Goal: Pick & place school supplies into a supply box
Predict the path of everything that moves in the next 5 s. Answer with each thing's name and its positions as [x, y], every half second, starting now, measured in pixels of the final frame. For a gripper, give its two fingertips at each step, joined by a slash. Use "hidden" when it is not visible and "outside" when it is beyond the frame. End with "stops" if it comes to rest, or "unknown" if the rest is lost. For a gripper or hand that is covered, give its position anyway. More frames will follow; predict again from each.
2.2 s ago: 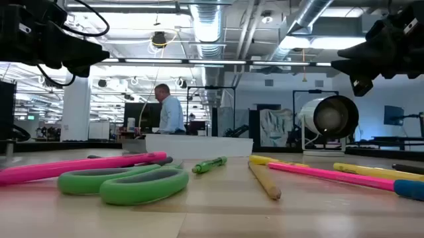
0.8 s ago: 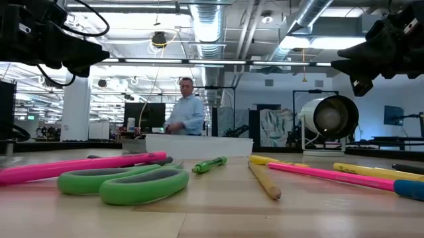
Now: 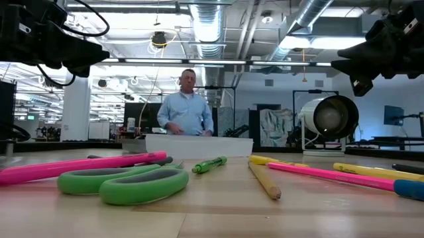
robot's left gripper: [108, 55]/[102, 51] [108, 55]/[102, 51] [108, 55]/[102, 51] [108, 55]/[102, 51] [108, 55]/[102, 51] [109, 53]/[103, 48] [110, 52]/[105, 48] [101, 34]/[91, 30] [106, 17]/[96, 12] [88, 34]/[75, 29] [62, 100]/[49, 99]
robot's right gripper: [337, 57]/[331, 66] [337, 57]/[331, 66] [337, 57]/[331, 66] [337, 57]/[331, 66] [337, 57]/[331, 66] [336, 57]/[330, 66] [334, 59]/[329, 67] [340, 19]/[333, 27] [334, 13]/[327, 20] [327, 6]/[318, 12] [344, 1]/[330, 9]

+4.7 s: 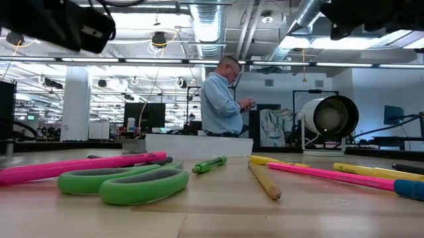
teal pen: hidden hidden hidden hidden hidden hidden [9, 168] [14, 166] [37, 144] [118, 95] [189, 95]
pink highlighter: [78, 167] [78, 167] [78, 167] [78, 167] [78, 167] [80, 167] [99, 164] [118, 161] [122, 161] stops
robot's left gripper: [79, 50]/[69, 47] [43, 124]/[23, 124] [8, 122]/outside outside outside outside [11, 166]/outside [10, 176]/outside [33, 150]/[20, 152] [116, 98]/[111, 101] [201, 97]/[202, 99]
robot's right gripper: [331, 1]/[320, 9] [350, 2]/[334, 9] [351, 3]/[335, 11] [347, 11]/[330, 19] [345, 6]/[329, 15] outside/[328, 9] [345, 2]/[328, 11] [344, 3]/[328, 12] [344, 4]/[328, 13] [344, 4]/[328, 13] [326, 24]/[314, 30]

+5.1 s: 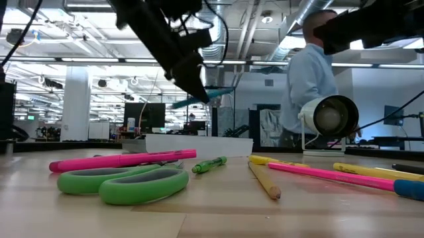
teal pen: [202, 98] [200, 128] hidden hidden hidden hidden hidden hidden hidden hidden hidden
robot's left gripper: [206, 101]/[207, 102] [204, 140]/[206, 142] [205, 100]/[206, 102] [139, 23]/[131, 21] [104, 14]/[94, 14] [110, 8]/[101, 7] [110, 38]/[100, 36] [95, 71]/[83, 71] [84, 78]/[67, 80] [83, 87]/[66, 92] [91, 93]/[78, 100]
robot's right gripper: [324, 27]/[312, 33] [324, 31]/[313, 36] [312, 35]/[304, 40] [315, 17]/[306, 25] [299, 36]/[299, 42] [317, 55]/[321, 59] [301, 40]/[305, 43] [305, 55]/[308, 58] [324, 71]/[323, 74] [283, 102]/[288, 104] [265, 130]/[271, 131]

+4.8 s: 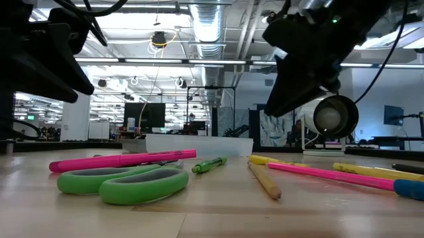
yellow highlighter: [278, 163] [278, 163] [289, 163] [288, 162] [287, 162] [286, 162] [284, 162] [278, 161] [276, 161] [273, 160] [270, 152]
robot's left gripper: [91, 91]/[78, 98] [96, 91]/[85, 98] [95, 92]/[84, 99] [92, 97]/[80, 104] [83, 108]/[71, 115] [81, 112]/[70, 119] stops
robot's right gripper: [266, 114]/[272, 115] [266, 159]/[272, 158] [277, 167]/[282, 165] [284, 169]/[285, 169] [285, 170]/[285, 169] [285, 173]/[285, 171] [281, 172]/[281, 171] [270, 164]/[270, 164] [269, 164]/[269, 163] [267, 161]/[267, 160] [267, 158]/[267, 157]

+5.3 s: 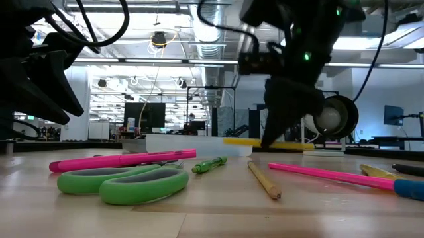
yellow highlighter: [268, 143] [227, 109] [215, 112] [203, 133] hidden hidden hidden hidden hidden hidden hidden
robot's left gripper: [80, 113]/[69, 120] [80, 113]/[69, 120] [80, 115]/[69, 122] [87, 111]/[78, 118] [92, 111]/[84, 118] [102, 113]/[90, 117] [116, 148]/[102, 153] [122, 152]/[108, 156] [118, 162]/[108, 164] [112, 167]/[101, 169] [110, 167]/[105, 168]
robot's right gripper: [263, 143]/[263, 143] [223, 109]/[223, 108] [212, 115]/[212, 115] [205, 112]/[205, 112] [204, 103]/[203, 102] [242, 79]/[239, 77] [298, 43]/[298, 39] [296, 32]/[296, 29] stops

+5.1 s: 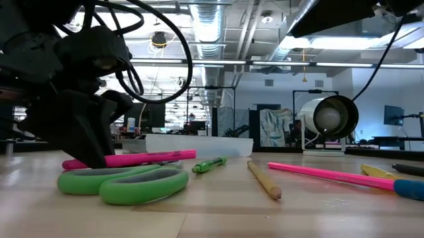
pink highlighter: [129, 159] [134, 157] [134, 156] [140, 152] [158, 144] [179, 136] [199, 128] hidden hidden hidden hidden
robot's left gripper: [111, 167]/[105, 168] [117, 164]/[111, 166] [117, 163]/[111, 165] [122, 160]/[115, 162] [158, 128]/[154, 131] [196, 114]/[197, 116] [190, 129]/[191, 130] [193, 124]/[196, 128] [169, 109]/[165, 112] [121, 81]/[110, 88] [93, 53]/[76, 53]
robot's right gripper: [294, 34]/[295, 31] [294, 34]/[295, 31] [294, 34]/[295, 31] [295, 34]/[296, 31] [295, 34]/[296, 31] [295, 34]/[296, 31] [295, 35]/[296, 32] [293, 42]/[294, 39] [317, 73]/[317, 73] [332, 78]/[335, 85] [352, 153]/[353, 153]

